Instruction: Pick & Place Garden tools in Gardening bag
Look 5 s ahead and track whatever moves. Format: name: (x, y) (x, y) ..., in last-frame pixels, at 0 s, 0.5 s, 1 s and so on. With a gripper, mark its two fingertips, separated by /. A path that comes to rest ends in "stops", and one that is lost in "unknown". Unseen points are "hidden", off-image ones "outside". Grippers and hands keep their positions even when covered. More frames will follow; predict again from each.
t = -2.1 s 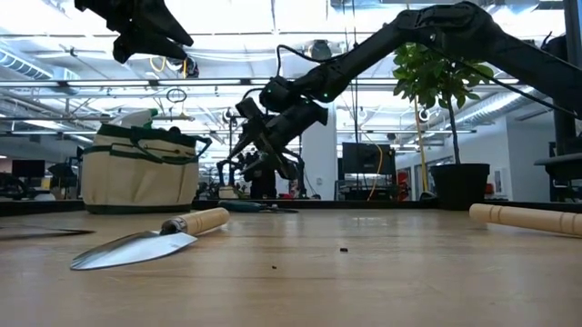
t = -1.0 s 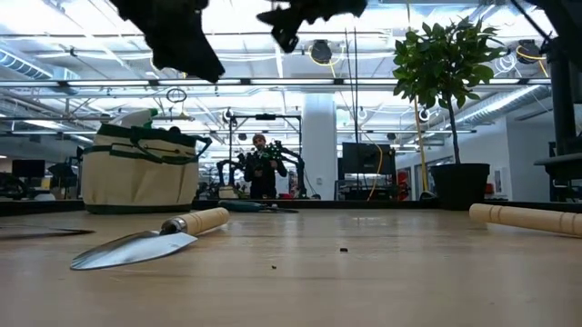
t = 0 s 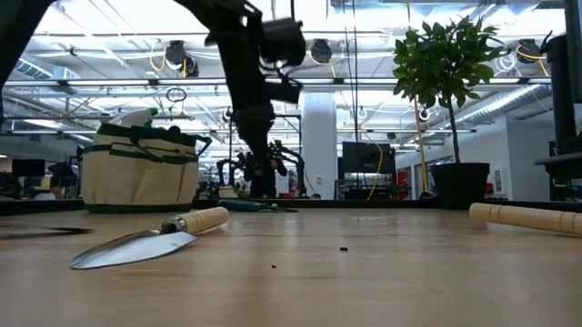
green-handled pruning shears: (254, 207) (254, 207) (254, 207) (254, 207) (254, 207) (254, 207) (258, 192) (269, 123) (241, 66) (204, 43) (178, 42)
robot's left gripper: (264, 159)/(265, 163) (249, 182)/(250, 186) (240, 188)/(240, 191) (235, 197)/(234, 201) (231, 205)/(231, 210) (233, 215)/(232, 218) (250, 199)/(250, 200) (267, 129)/(268, 129) (233, 67)/(235, 67) (193, 47)/(195, 46) (168, 41)/(170, 40)
robot's right gripper: outside outside outside outside outside outside outside outside outside outside (305, 19)/(298, 27)

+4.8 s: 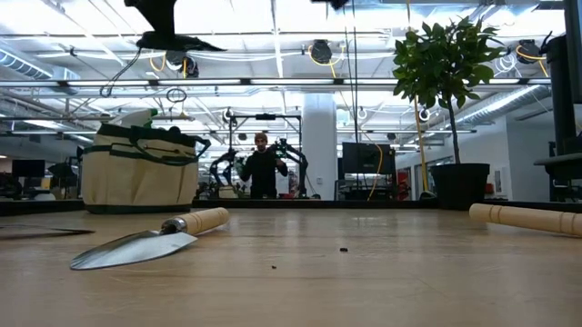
green-handled pruning shears: (178, 43) (178, 42) (192, 54) (215, 46) (226, 46) (238, 46) (253, 44) (264, 42) (275, 41) (282, 51) (287, 60)
robot's left gripper: (169, 44)/(171, 43) (167, 40)/(169, 38) (182, 50)/(184, 48) (212, 38)/(215, 35) (211, 33)/(214, 30) (230, 31)/(233, 26) (255, 14)/(258, 8) (260, 23)/(264, 17) (262, 24)/(265, 18) (261, 40)/(271, 19) (223, 26)/(231, 12)
robot's right gripper: outside/(309, 2) (296, 43)/(289, 50) (297, 51)/(290, 58) (290, 55)/(285, 58) (272, 37)/(270, 31) (261, 37)/(260, 26) (260, 48)/(258, 38) (263, 54)/(261, 46) (266, 57)/(265, 55) (273, 70)/(272, 68) (282, 82)/(281, 81)

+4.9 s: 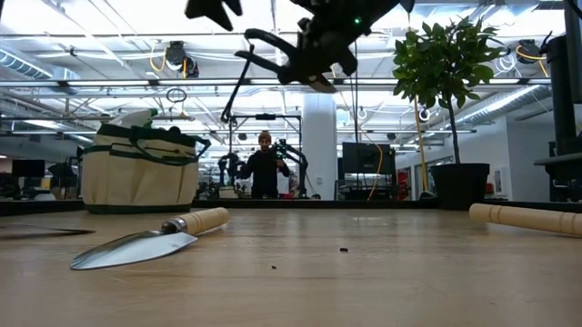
green-handled pruning shears: (287, 62) (287, 51) (286, 32) (283, 11) (283, 9) (279, 2) (279, 1) hidden hidden hidden hidden
robot's left gripper: (231, 31)/(239, 16) (214, 38)/(220, 26) (232, 26)/(240, 10) (246, 5)/outside outside outside outside outside outside outside outside
robot's right gripper: (280, 81)/(279, 79) (277, 71)/(276, 72) (264, 10)/(262, 14) outside outside/(261, 3) outside outside outside stops

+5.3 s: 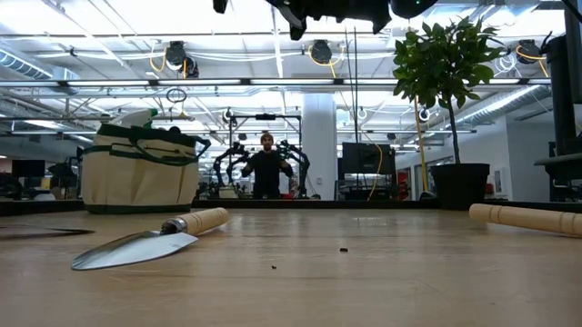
green-handled pruning shears: (277, 1) (243, 27) (200, 55) (159, 83) (146, 106) (143, 131) (143, 132) hidden hidden hidden hidden
robot's left gripper: outside (253, 3)/outside (202, 32)/(206, 31) (166, 63)/(170, 64) (148, 99)/(153, 100) (152, 128)/(157, 129) (147, 131)/(155, 132) (142, 120)/(160, 121) (167, 61)/(182, 51) (180, 50)/(187, 25) (80, 83)/(110, 49)
robot's right gripper: outside (266, 24)/(265, 44) (274, 46)/(274, 65) (275, 47)/(275, 67) (275, 47)/(275, 66) (276, 49)/(275, 68) (276, 48)/(275, 68) (276, 48)/(275, 68) (277, 50)/(276, 68) (288, 71)/(288, 86) (289, 72)/(288, 86)

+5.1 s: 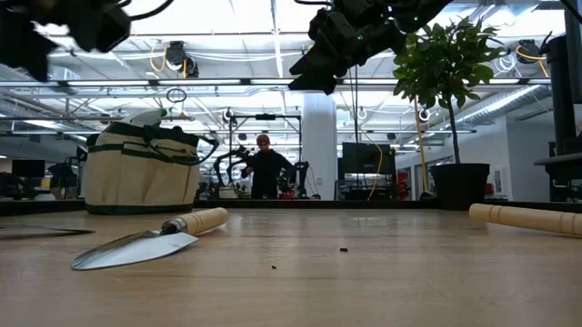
narrow wooden-handled trowel: (23, 228) (23, 228) (23, 228) (23, 228) (23, 228) (64, 139) (105, 50) (187, 23) (237, 7) stops
robot's left gripper: (45, 82)/(88, 51) outside outside outside outside outside (38, 46)/(47, 32) outside outside outside outside
robot's right gripper: (289, 72)/(288, 86) (288, 70)/(287, 84) (287, 70)/(286, 84) (287, 70)/(286, 84) (284, 64)/(284, 79) (282, 60)/(281, 75) (280, 7)/(265, 22) (263, 5)/outside outside (242, 4)/outside (225, 1)/outside

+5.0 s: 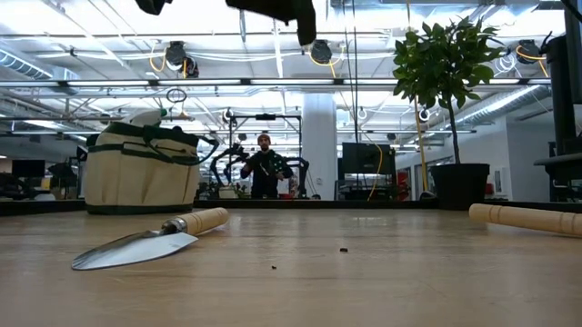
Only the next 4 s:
narrow wooden-handled trowel: (241, 8) (243, 14) (243, 20) (239, 17) (224, 14) (212, 29) (215, 43) (216, 53) (216, 55)
robot's left gripper: outside outside outside (168, 27)/outside (161, 25)/outside (178, 1)/outside (220, 6)/outside (234, 21)/(244, 14) (239, 31)/(242, 28)
robot's right gripper: (225, 1)/outside outside (230, 8)/(230, 3) outside outside (211, 6)/(212, 11) (207, 24)/(208, 28) (205, 34)/(206, 38) (206, 38)/(207, 42)

